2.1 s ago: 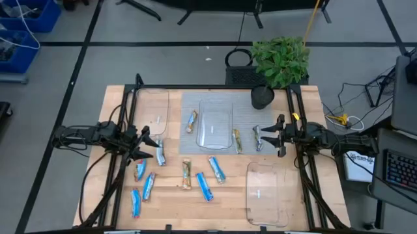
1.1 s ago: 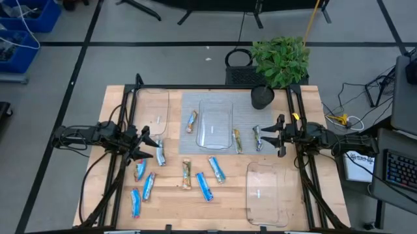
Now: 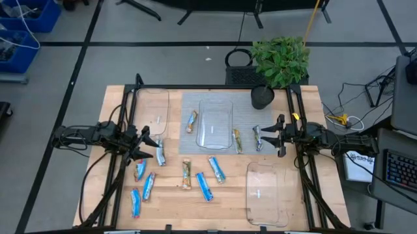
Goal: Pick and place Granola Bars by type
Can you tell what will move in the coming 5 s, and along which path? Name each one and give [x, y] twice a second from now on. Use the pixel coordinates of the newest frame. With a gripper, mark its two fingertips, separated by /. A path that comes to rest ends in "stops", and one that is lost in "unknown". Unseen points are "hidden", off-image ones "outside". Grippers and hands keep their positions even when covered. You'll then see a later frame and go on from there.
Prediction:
robot's left gripper: [159, 147]/[153, 157] [158, 143]/[153, 155] [160, 136]/[157, 148] [162, 128]/[163, 137] [171, 114]/[176, 123] [184, 112]/[190, 119] [185, 118]/[191, 125] [186, 120]/[192, 127] [187, 122]/[193, 129] stops

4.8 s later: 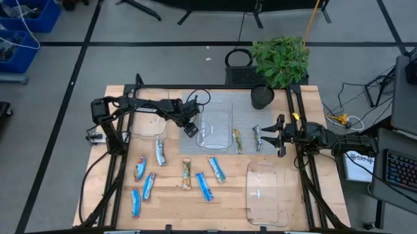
granola bar in blue and clear wrapper: [192, 122] [192, 122] [192, 122] [192, 118] [190, 106] [185, 105] [166, 101] [152, 101] [149, 107] [149, 110] [149, 112]
robot's left gripper: [186, 122]/[191, 128] [189, 126]/[190, 127] [189, 123]/[190, 124] [189, 118]/[189, 118] [185, 108]/[185, 108] [180, 109]/[180, 109] [164, 106]/[164, 106] [147, 110]/[147, 110] [146, 112]/[146, 112] stops

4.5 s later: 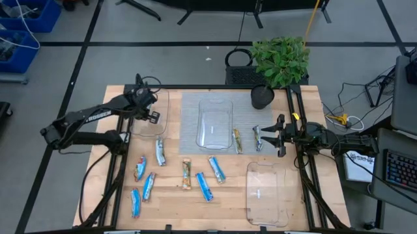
robot's left gripper: [145, 114]/[145, 114] [145, 114]/[145, 115] [146, 112]/[151, 114] [154, 103]/[160, 107] [168, 128]/[164, 136] [177, 150]/[175, 158] [181, 159]/[181, 166] [180, 164]/[183, 169] [181, 160]/[186, 164] [182, 164]/[187, 168] [183, 165]/[188, 169]

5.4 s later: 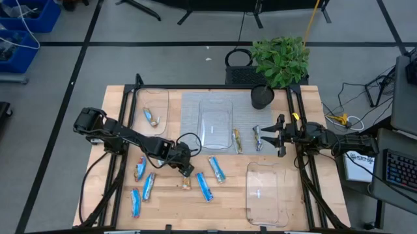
granola bar in green and clear wrapper: [186, 174] [186, 174] [185, 175] [188, 172] [190, 166] [189, 155] [186, 141] [184, 129] [180, 125] [174, 116] [164, 102]
robot's left gripper: [183, 164]/[188, 169] [183, 165]/[188, 170] [185, 168]/[185, 168] [191, 167]/[191, 167] [191, 163]/[191, 163] [188, 148]/[188, 148] [188, 134]/[188, 134] [182, 125]/[182, 126] [178, 122]/[178, 122] [173, 113]/[173, 113] [160, 99]/[160, 99]

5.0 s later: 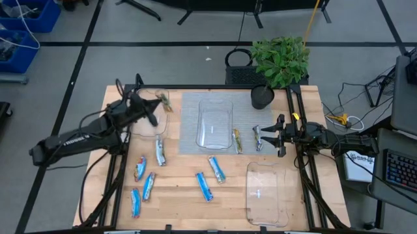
granola bar in green and clear wrapper: [164, 102] [152, 101] [158, 110] [161, 115] stops
robot's left gripper: [160, 99]/[160, 99] [149, 100]/[149, 100] [157, 111]/[157, 111] [157, 109]/[161, 110] [170, 106]/[171, 111] [171, 131]/[171, 136] [162, 125]/[163, 128] [161, 126]/[162, 129] [162, 131]/[162, 134] stops
robot's right gripper: [261, 137]/[261, 131] [261, 137]/[261, 131] [261, 137]/[261, 131] [261, 137]/[261, 131] [261, 137]/[261, 131] [261, 137]/[261, 131] [261, 137]/[261, 131] [261, 137]/[261, 131] [261, 137]/[261, 130] [265, 133]/[264, 127] [258, 123]/[259, 119]

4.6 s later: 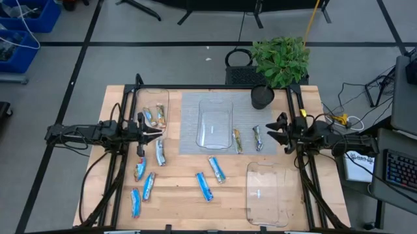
granola bar in yellow-green wrapper: [238, 141] [238, 141] [238, 141] hidden hidden hidden hidden hidden hidden [242, 127] [243, 123]
robot's right gripper: [266, 132]/[265, 126] [250, 125]/[252, 121] [236, 137]/[240, 134] [235, 143]/[240, 139] [235, 147]/[240, 143] [236, 146]/[239, 144] [238, 146]/[239, 146] [241, 145]/[241, 145] [241, 137]/[241, 137] [243, 135]/[243, 135] [242, 128]/[242, 128]

